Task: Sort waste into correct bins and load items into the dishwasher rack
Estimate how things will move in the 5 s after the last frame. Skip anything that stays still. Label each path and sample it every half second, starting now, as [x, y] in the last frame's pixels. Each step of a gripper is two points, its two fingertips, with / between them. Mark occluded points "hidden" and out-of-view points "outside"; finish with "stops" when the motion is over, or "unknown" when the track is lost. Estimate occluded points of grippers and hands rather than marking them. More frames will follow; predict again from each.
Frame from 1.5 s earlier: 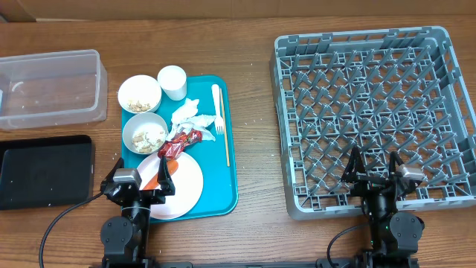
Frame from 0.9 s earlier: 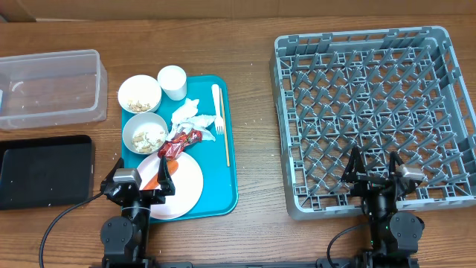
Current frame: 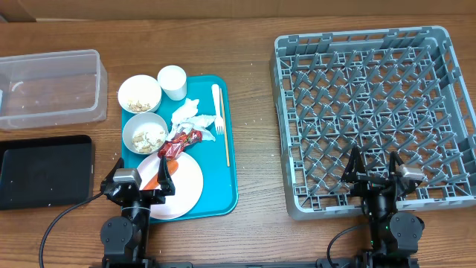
robot's left gripper: [123, 160]/[161, 156] [123, 160]/[161, 156] [123, 160]/[161, 156] [123, 160]/[161, 156] [123, 160]/[161, 156] [128, 158]/[166, 156] [155, 149]/[189, 163] [153, 136]/[189, 149] [180, 101]/[206, 108] [184, 126]/[221, 128] [167, 131]/[206, 128]

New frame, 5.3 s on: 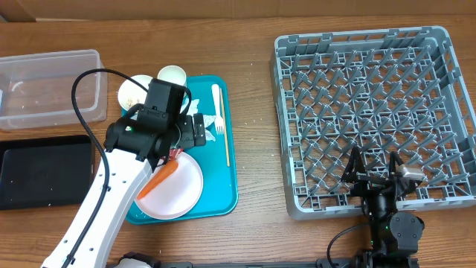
robot's left gripper: [157, 133]/[196, 128] [141, 139]/[181, 133] [135, 117]/[175, 108] [145, 111]/[180, 100] [148, 123]/[182, 111] [149, 138]/[183, 125] [149, 155]/[183, 141] [141, 156]/[177, 143] [140, 160]/[175, 144] stops

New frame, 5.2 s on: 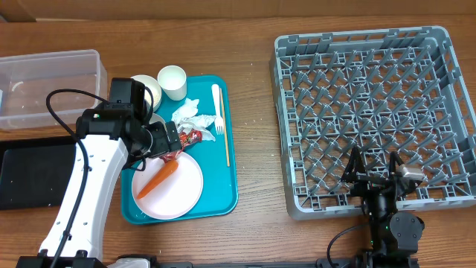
robot's left gripper: [139, 157]/[175, 143] [141, 140]/[176, 127] [162, 138]/[195, 126] [168, 147]/[203, 139] [142, 159]/[181, 151] [146, 175]/[183, 166] [149, 169]/[186, 159] [143, 138]/[178, 127] [105, 150]/[137, 129] [130, 129]/[160, 111] [148, 133]/[171, 112]

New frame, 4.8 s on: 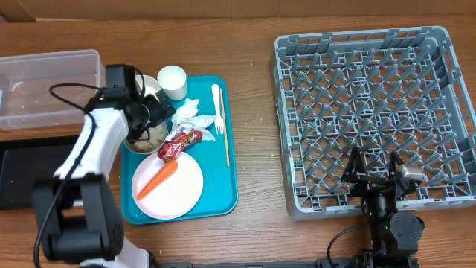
grey-white rice bowl: [145, 133] [145, 133] [145, 133] [142, 135] [140, 136] [140, 136] [140, 136] [136, 134] [129, 130] [117, 130] [83, 142]
rice and peanut scraps: [147, 138] [147, 138] [147, 138] [145, 140] [142, 141] [142, 141] [142, 141] [138, 139] [131, 135] [118, 134] [85, 147]
robot's left gripper: [144, 130]/[170, 109] [149, 132]/[170, 113] [153, 130]/[166, 119] [155, 130]/[163, 123] [156, 124]/[158, 121] [153, 131]/[163, 123] [155, 132]/[162, 126] [158, 130]/[159, 129] [152, 125]/[152, 125] [134, 115]/[134, 115] [95, 120]/[96, 120]

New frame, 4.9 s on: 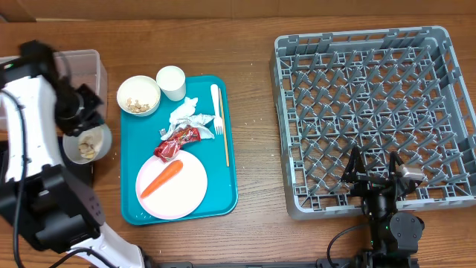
grey-white rice bowl: [87, 141] [68, 145] [49, 148] [36, 151] [32, 155] [38, 154] [43, 154] [49, 153] [57, 149] [90, 130] [119, 118]
rice and peanut scraps: [89, 146] [70, 151] [50, 157] [39, 164] [39, 174] [43, 176] [47, 178] [51, 179] stops
robot's left gripper: [101, 122]/[101, 122] [65, 121]/[65, 120] [26, 130]/[26, 130] [33, 141]/[33, 141] [20, 145]/[20, 145] [21, 143]/[21, 143] [25, 142]/[25, 142] [32, 147]/[32, 147] [36, 146]/[36, 146] [59, 109]/[59, 109] [140, 111]/[140, 110]

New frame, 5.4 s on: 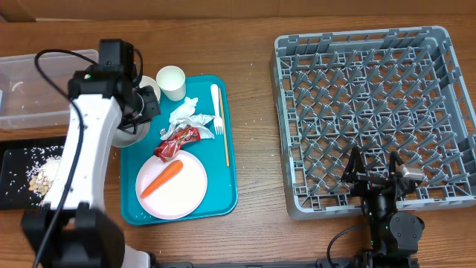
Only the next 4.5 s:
grey-white rice bowl: [129, 127] [134, 131] [140, 137] stops
robot's left gripper: [145, 116]/[145, 116] [152, 122]/[153, 122] [153, 125]/[158, 124] [145, 104]/[162, 99] [146, 103]/[164, 102] [144, 101]/[160, 103] [143, 104]/[158, 106] [135, 109]/[150, 110] [137, 112]/[157, 115] [138, 108]/[158, 111]

